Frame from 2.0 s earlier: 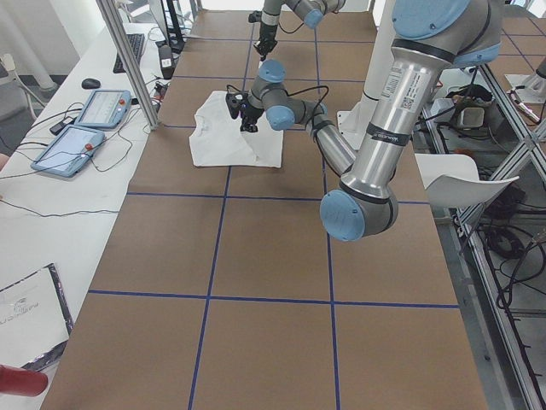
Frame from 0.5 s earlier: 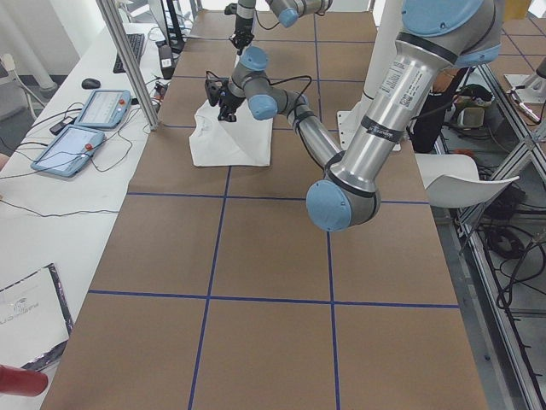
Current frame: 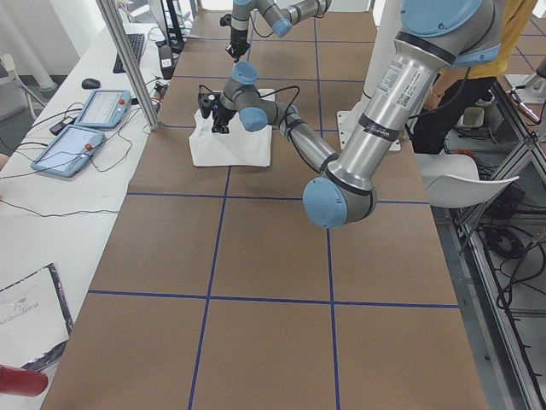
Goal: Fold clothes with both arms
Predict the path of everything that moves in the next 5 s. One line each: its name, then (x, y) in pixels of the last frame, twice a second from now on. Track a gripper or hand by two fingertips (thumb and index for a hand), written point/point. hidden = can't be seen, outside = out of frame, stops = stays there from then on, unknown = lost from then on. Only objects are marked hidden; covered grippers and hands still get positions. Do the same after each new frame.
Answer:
robot's left gripper: (214, 131)/(214, 131) (204, 145)/(204, 145) (201, 151)/(201, 151) (199, 153)/(199, 153) (198, 156)/(198, 155) (198, 158)/(198, 158) (200, 162)/(200, 162) (200, 166)/(199, 161) (201, 171)/(200, 160) stops
robot's right gripper: (237, 64)/(237, 64) (228, 77)/(228, 77) (225, 83)/(225, 83) (224, 87)/(224, 87) (223, 87)/(223, 87) (222, 88)/(222, 88) (222, 88)/(222, 88) (220, 88)/(222, 87) (214, 84)/(227, 79) (237, 78)/(251, 76) (257, 82)/(271, 81)

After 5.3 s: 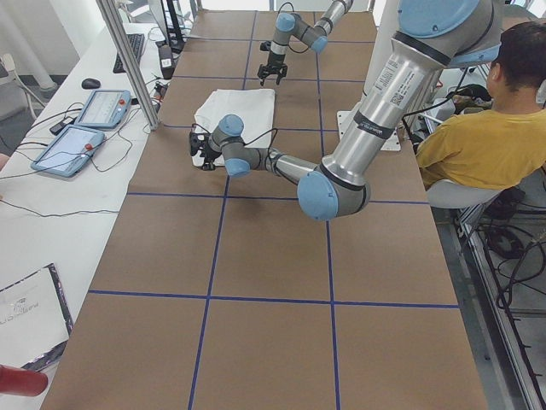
white T-shirt: (234, 128) (234, 128) (234, 128) (234, 128) (238, 125) (260, 119) (279, 113) (285, 113) stops
robot's left gripper: (203, 168)/(202, 157) (203, 166)/(202, 155) (203, 167)/(202, 156) (204, 168)/(203, 157) (204, 166)/(203, 155) (214, 153)/(214, 140) (232, 148)/(230, 130) (251, 147)/(246, 126) (270, 152)/(263, 135) (279, 154)/(274, 141) (286, 155)/(281, 144)
robot's right gripper: (264, 86)/(278, 85) (267, 91)/(280, 89) (270, 94)/(277, 92) (274, 93)/(274, 93) (277, 88)/(278, 88) (311, 87)/(311, 87) (341, 91)/(341, 91) (343, 91)/(349, 87) (309, 79)/(324, 73) (277, 69)/(291, 65) (273, 70)/(287, 66)

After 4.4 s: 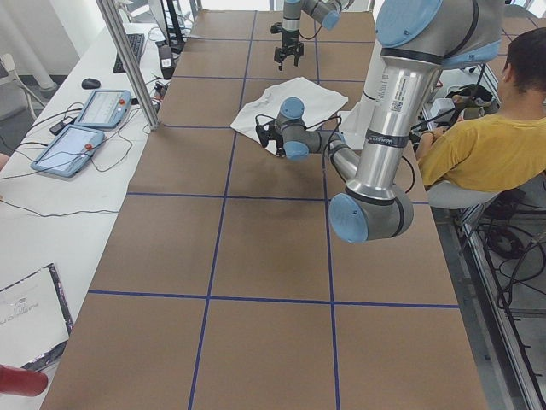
white T-shirt: (288, 113) (288, 113) (288, 113) (288, 113) (288, 113) (278, 117) (267, 123) (259, 126) (257, 127) stops
robot's left gripper: (277, 153)/(272, 140) (285, 155)/(280, 144) (287, 155)/(283, 146) (286, 156)/(283, 149) (283, 152)/(283, 152) (269, 152)/(269, 152) (228, 144)/(228, 144) (196, 140)/(196, 139) (194, 146)/(192, 135) (201, 148)/(199, 137) (203, 150)/(201, 138)
robot's right gripper: (281, 70)/(295, 66) (273, 69)/(287, 65) (273, 70)/(287, 66) (272, 70)/(286, 66) (272, 70)/(286, 66) (271, 70)/(286, 66) (271, 69)/(285, 65) (269, 69)/(283, 65) (273, 76)/(287, 72) (288, 93)/(302, 90) (295, 103)/(309, 101)

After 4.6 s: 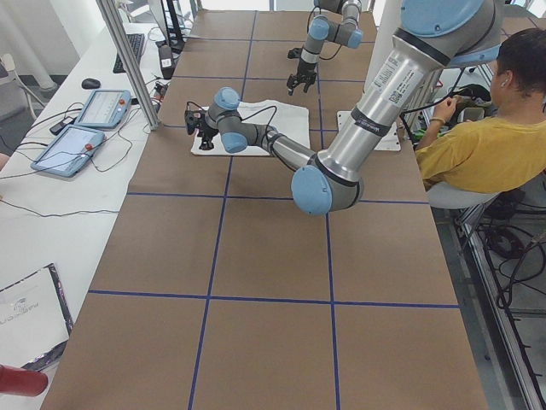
seated person's hand: (455, 102)/(456, 97) (464, 100)/(466, 94) (473, 97)/(476, 92) (479, 95)/(483, 90) (479, 95)/(482, 89) stops
robot's left gripper: (202, 149)/(200, 137) (203, 149)/(201, 138) (203, 149)/(201, 138) (203, 149)/(201, 138) (203, 149)/(202, 137) (204, 149)/(202, 137) (204, 149)/(202, 137) (204, 149)/(202, 137) (204, 149)/(202, 137) (206, 148)/(203, 136) (241, 143)/(237, 132)
robot's right gripper: (292, 96)/(305, 94) (295, 105)/(309, 103) (296, 109)/(309, 106) (297, 111)/(309, 108) (299, 111)/(307, 109) (299, 110)/(307, 109) (299, 110)/(308, 108) (300, 110)/(308, 109) (304, 110)/(304, 110) (306, 107)/(306, 107) (306, 105)/(306, 105)

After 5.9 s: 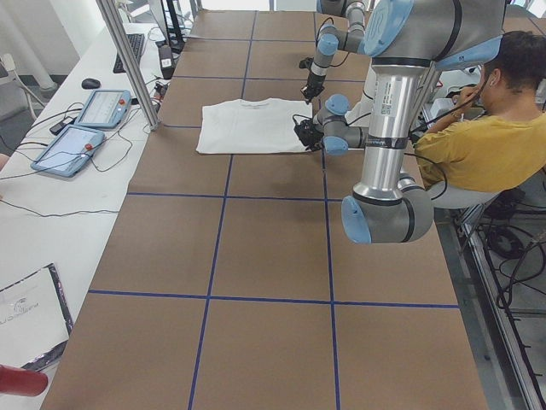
white T-shirt: (255, 126) (255, 126) (255, 126) (256, 126) (257, 126) (263, 126) (268, 126) (263, 126) (258, 127) (252, 127) (248, 128)
seated person's hand: (474, 93)/(474, 87) (471, 92)/(470, 84) (473, 93)/(471, 86) (459, 107)/(456, 100) (441, 123)/(437, 117) outside outside (447, 119)/(449, 114) (447, 118)/(449, 114) (446, 118)/(448, 114) (443, 118)/(444, 114)
robot's left gripper: (306, 149)/(300, 139) (312, 152)/(306, 143) (314, 153)/(309, 145) (314, 151)/(312, 149) (314, 145)/(313, 145) (323, 132)/(322, 132) (326, 117)/(326, 117) (298, 115)/(298, 115) (266, 123)/(266, 123) (242, 128)/(241, 128) (225, 135)/(225, 135)
robot's right gripper: (307, 103)/(308, 103) (308, 104)/(308, 103) (308, 104)/(308, 103) (309, 103)/(309, 103) (309, 102)/(309, 102) (314, 97)/(314, 97) (314, 88)/(314, 88) (291, 84)/(292, 83) (270, 84)/(270, 84) (250, 89)/(250, 89) (235, 95)/(235, 95)

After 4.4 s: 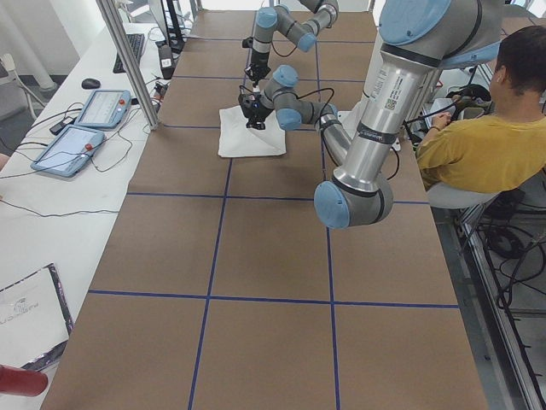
robot's left gripper: (248, 127)/(248, 126) (228, 134)/(228, 133) (221, 141)/(221, 140) (211, 151)/(209, 143) (200, 155)/(199, 144) (194, 169)/(197, 158) (193, 210)/(201, 198) (191, 246)/(203, 231) (190, 266)/(202, 247) (188, 278)/(204, 249) (207, 292)/(221, 262)
robot's right gripper: (255, 87)/(255, 87) (238, 93)/(238, 93) (230, 99)/(230, 99) (219, 96)/(225, 95) (210, 85)/(224, 80) (221, 63)/(231, 57) (235, 33)/(242, 27) (256, 9)/(259, 1) (273, 1)/outside (276, 7)/outside (277, 10)/(278, 3)

